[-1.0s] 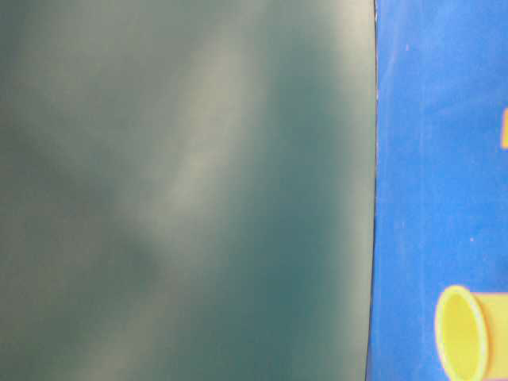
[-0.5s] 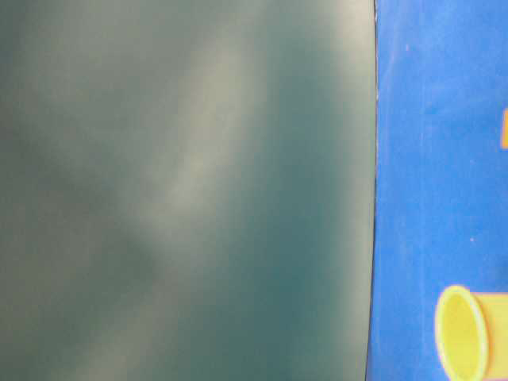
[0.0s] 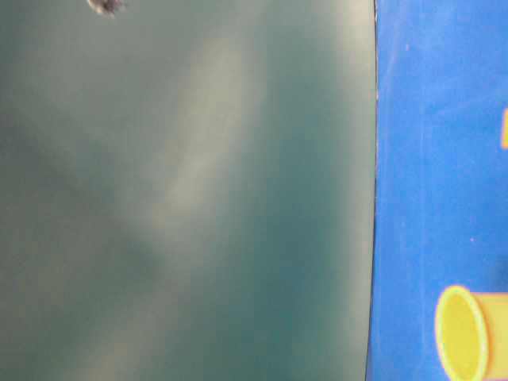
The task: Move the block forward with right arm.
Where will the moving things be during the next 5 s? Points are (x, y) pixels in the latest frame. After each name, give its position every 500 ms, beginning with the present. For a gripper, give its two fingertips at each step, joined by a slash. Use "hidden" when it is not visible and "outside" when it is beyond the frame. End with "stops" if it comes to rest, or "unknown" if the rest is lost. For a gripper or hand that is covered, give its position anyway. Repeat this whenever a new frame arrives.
orange block: (506, 129) (506, 129) (506, 129) (506, 129) (506, 129) (506, 129) (506, 129) (426, 101) (344, 74) (295, 57) hidden
black robot gripper: (104, 12)/(114, 11) (202, 68)/(211, 64) (314, 100)/(331, 95) (428, 126)/(458, 120) (453, 131)/(475, 123) (477, 136)/(491, 126) (501, 141)/(506, 129) (415, 113)/(431, 101) (327, 85)/(353, 73) (274, 67)/(306, 56) outside

